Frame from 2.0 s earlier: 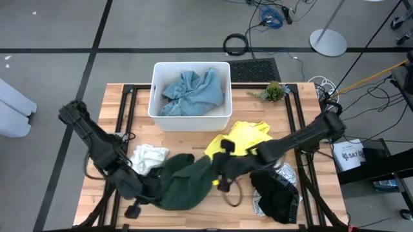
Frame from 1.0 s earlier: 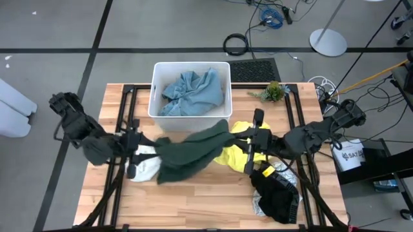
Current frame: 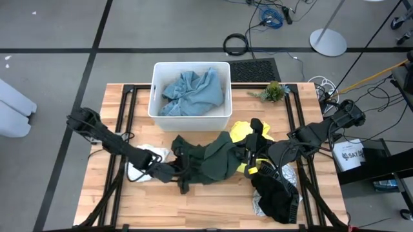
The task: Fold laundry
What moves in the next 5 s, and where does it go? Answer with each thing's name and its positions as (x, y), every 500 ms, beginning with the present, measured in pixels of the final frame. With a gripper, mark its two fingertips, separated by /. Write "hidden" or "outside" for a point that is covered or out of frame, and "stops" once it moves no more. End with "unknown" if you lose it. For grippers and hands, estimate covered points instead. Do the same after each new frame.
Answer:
dark green shirt: (206, 160) (206, 160) (198, 174) (190, 176) (185, 136) (183, 142) (199, 181) (197, 178) stops
robot's left gripper: (202, 166)/(203, 174) (207, 171)/(207, 172) (168, 179)/(168, 179) (135, 161)/(135, 162) (118, 93)/(118, 94) (142, 154)/(142, 154) (157, 216)/(156, 216) (158, 186)/(157, 187) (162, 160)/(162, 160) (170, 161)/(170, 161) (168, 155)/(168, 163)
robot's right gripper: (227, 146)/(227, 146) (227, 146)/(227, 146) (228, 161)/(228, 161) (235, 164)/(235, 164) (234, 102)/(234, 102) (234, 161)/(234, 161) outside (223, 195)/(223, 195) (225, 164)/(225, 164) (234, 164)/(234, 164) (233, 169)/(233, 169)

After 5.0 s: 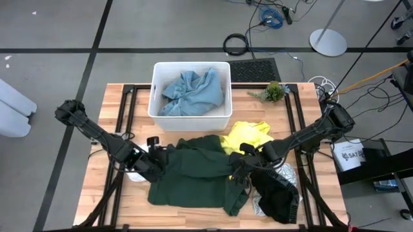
dark green shirt: (197, 175) (197, 175) (197, 175) (197, 175) (196, 175) (191, 177) (185, 179) (182, 182) (179, 185) stops
robot's left gripper: (168, 155)/(168, 163) (195, 183)/(194, 195) (221, 198)/(220, 208) (228, 198)/(227, 207) (227, 202)/(227, 204) (227, 202)/(227, 202) (189, 180)/(189, 180) (167, 186)/(167, 186) (160, 200)/(161, 201) (158, 202)/(158, 209) (145, 202)/(146, 207)
robot's right gripper: (233, 169)/(233, 169) (229, 169)/(231, 162) (228, 166)/(231, 158) (228, 166)/(231, 157) (229, 163)/(230, 159) (229, 160)/(229, 160) (207, 157)/(207, 157) (191, 163)/(191, 163) (180, 171)/(180, 165) (174, 180)/(174, 172) (179, 193)/(179, 185)

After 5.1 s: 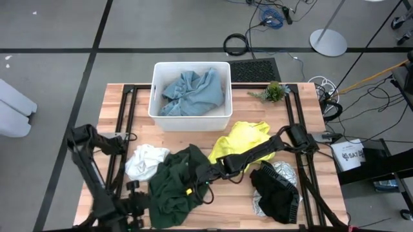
dark green shirt: (177, 186) (189, 183) (206, 177) stops
robot's left gripper: (148, 199)/(149, 204) (168, 197)/(168, 201) (200, 186)/(200, 187) (198, 194)/(198, 196) (184, 184)/(184, 186) (186, 177)/(186, 180) (187, 178)/(187, 180) (189, 177)/(189, 179) (197, 178)/(197, 180) (198, 180)/(198, 182) (196, 185)/(196, 187)
robot's right gripper: (179, 192)/(179, 184) (188, 193)/(189, 185) (207, 180)/(209, 172) (209, 177)/(210, 169) (198, 183)/(200, 175) (198, 186)/(199, 177) (196, 186)/(197, 177) (195, 193)/(195, 185) (192, 195)/(192, 187) (195, 193)/(195, 184) (212, 186)/(213, 178)

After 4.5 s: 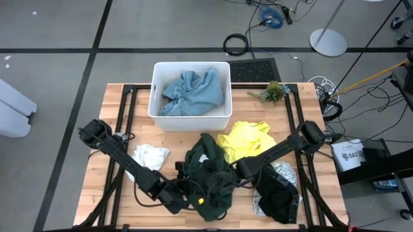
dark green shirt: (208, 177) (208, 177) (208, 177) (208, 177) (208, 177) (209, 179) (210, 180) (207, 179) (205, 178) (202, 147) (198, 126)
robot's left gripper: (198, 180)/(198, 182) (196, 185)/(196, 187) (199, 183)/(199, 186) (199, 184)/(197, 192) (200, 188)/(197, 199) (199, 192)/(196, 202) (198, 196)/(197, 197) (199, 193)/(198, 194) (197, 180)/(197, 182) (189, 146)/(190, 147) (173, 83)/(173, 84)
robot's right gripper: (195, 193)/(195, 184) (212, 186)/(213, 178) (211, 186)/(212, 178) (211, 186)/(212, 178) (211, 187)/(212, 178) (211, 187)/(212, 178) (212, 187)/(213, 178) (222, 189)/(223, 180) stops

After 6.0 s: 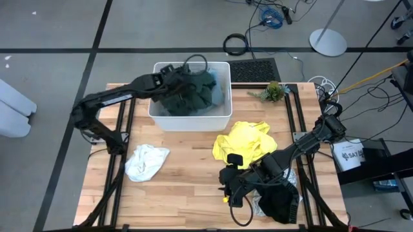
yellow shirt: (245, 145) (245, 145) (245, 145) (245, 145) (245, 145) (245, 145) (245, 145) (245, 145) (245, 145) (234, 162) (196, 189)
robot's left gripper: (183, 84)/(184, 85) (193, 99)/(194, 100) (191, 93)/(192, 96) (176, 86)/(178, 90) (154, 114)/(155, 118) (166, 149)/(164, 153) (173, 157)/(171, 161) (179, 161)/(177, 165) stops
robot's right gripper: (219, 188)/(220, 179) (218, 185)/(219, 176) (218, 185)/(219, 176) (218, 184)/(219, 175) (218, 184)/(219, 175) (228, 168)/(231, 160) (242, 161)/(245, 154) (249, 157)/(251, 150) (245, 161)/(245, 160) (215, 169)/(215, 169) (197, 141)/(197, 141)

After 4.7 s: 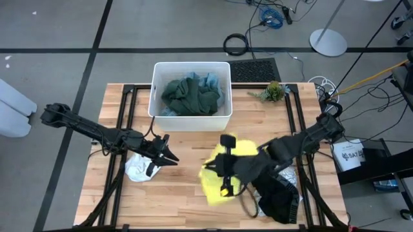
yellow shirt: (229, 169) (192, 190) (189, 191) (192, 191) (193, 191) (194, 191) (196, 191) (197, 189) (199, 187) stops
robot's left gripper: (179, 161)/(177, 165) (178, 164)/(176, 168) (178, 163)/(177, 167) (179, 170)/(178, 174) (190, 175)/(189, 180) (191, 179)/(190, 184) (193, 182)/(193, 182) (184, 184)/(184, 184) (170, 181)/(170, 181) stops
robot's right gripper: (204, 166)/(204, 166) (198, 135)/(198, 135) (232, 163)/(232, 163) (227, 183)/(228, 181) (232, 200)/(233, 191) (224, 200)/(225, 190) (224, 199)/(225, 189) (230, 190)/(232, 181) (227, 176)/(229, 168) (236, 165)/(237, 159) (234, 178)/(236, 172)

